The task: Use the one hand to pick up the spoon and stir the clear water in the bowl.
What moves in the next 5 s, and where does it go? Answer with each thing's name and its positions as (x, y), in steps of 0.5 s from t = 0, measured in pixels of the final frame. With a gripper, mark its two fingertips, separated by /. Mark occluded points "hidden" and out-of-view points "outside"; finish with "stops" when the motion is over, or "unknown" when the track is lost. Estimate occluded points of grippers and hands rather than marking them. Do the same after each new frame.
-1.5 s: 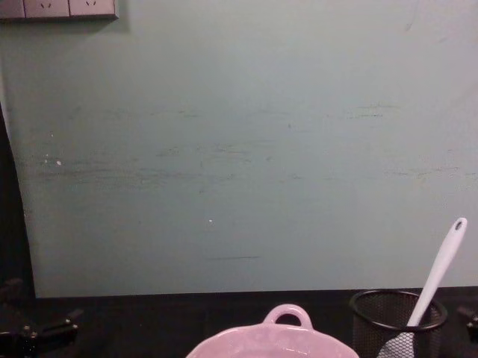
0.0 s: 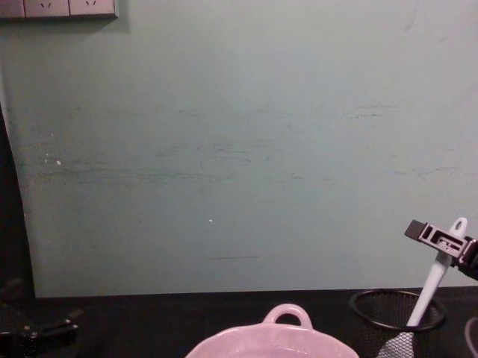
white silicone spatula spoon: (424, 300) (424, 300) (418, 288) (406, 244) (401, 209) (397, 186) (378, 191) (293, 221) (256, 280) (237, 301) (250, 289)
robot's right gripper: (412, 228)/(445, 251) (427, 228)/(444, 240) (432, 220)/(437, 223) (403, 158)/(409, 159) (381, 109)/(387, 109) (380, 100)/(387, 100) (375, 102)/(382, 102) (264, 134)/(270, 133) (234, 205)/(241, 203) (217, 224)/(224, 222) (224, 212)/(231, 210)

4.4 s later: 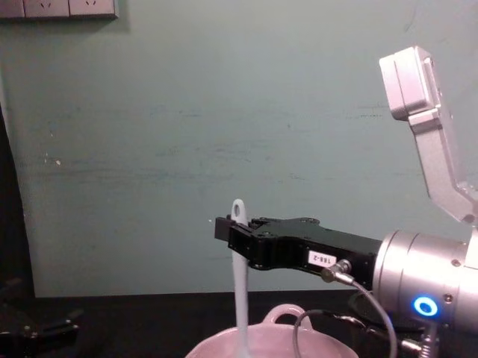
white silicone spatula spoon: (241, 303) (245, 291) (248, 288) (239, 292) (229, 295) (230, 282) (284, 274) (310, 289) (257, 295) (227, 291) (244, 289)
robot's right gripper: (223, 227)/(230, 224) (218, 214)/(225, 212) (277, 207)/(283, 206) (282, 219)/(289, 217) (220, 220)/(227, 218) (211, 205)/(218, 203) (268, 197)/(274, 196) (293, 211)/(300, 209) (230, 216)/(237, 214) (194, 217)/(201, 215) (242, 205)/(248, 204)

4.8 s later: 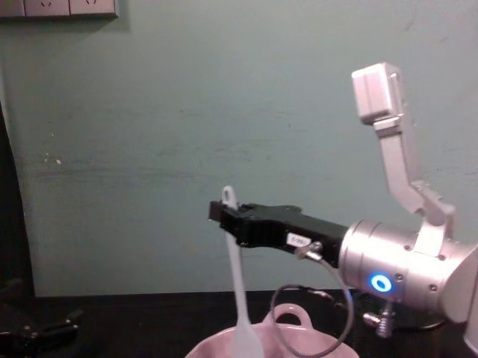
white silicone spatula spoon: (239, 286) (252, 295) (264, 304) (281, 300) (297, 295) (314, 290) (296, 287) (278, 283) (261, 280) (293, 290) (262, 301)
robot's right gripper: (213, 210)/(220, 208) (269, 213)/(276, 212) (243, 224)/(250, 222) (215, 216)/(222, 215) (257, 202)/(264, 201) (297, 210)/(303, 209) (249, 222)/(256, 221) (205, 215)/(212, 214) (242, 202)/(248, 201) (282, 211)/(288, 210) (240, 223)/(247, 222)

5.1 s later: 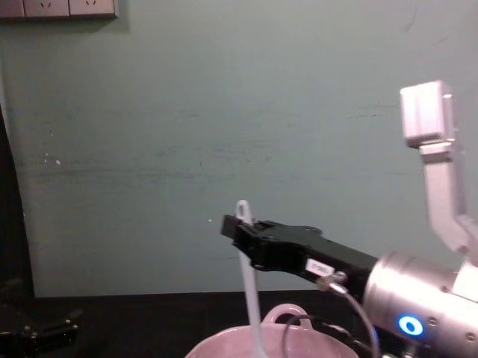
white silicone spatula spoon: (253, 304) (228, 288) (268, 281) (294, 288) (259, 288) (224, 287) (268, 280) (274, 286) (284, 239) (341, 243) (399, 247)
robot's right gripper: (229, 223)/(236, 221) (199, 209)/(206, 208) (249, 202)/(255, 201) (275, 212)/(282, 211) (203, 226)/(210, 224) (181, 211)/(188, 210) (244, 203)/(251, 202) (253, 205)/(259, 204) (267, 144)/(274, 144) (356, 65)/(363, 65) (413, 126)/(420, 126)

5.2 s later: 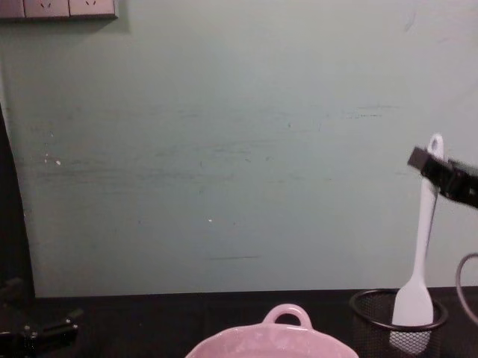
white silicone spatula spoon: (422, 248) (423, 280) (416, 293) (412, 298) (416, 299) (420, 300) stops
robot's right gripper: (417, 157)/(423, 158) (436, 197)/(441, 200) (425, 212)/(430, 215) (417, 215)/(423, 219) (411, 210)/(435, 224) (426, 213)/(465, 236) (447, 170)/outside outside outside (467, 308)/outside (462, 317)/outside

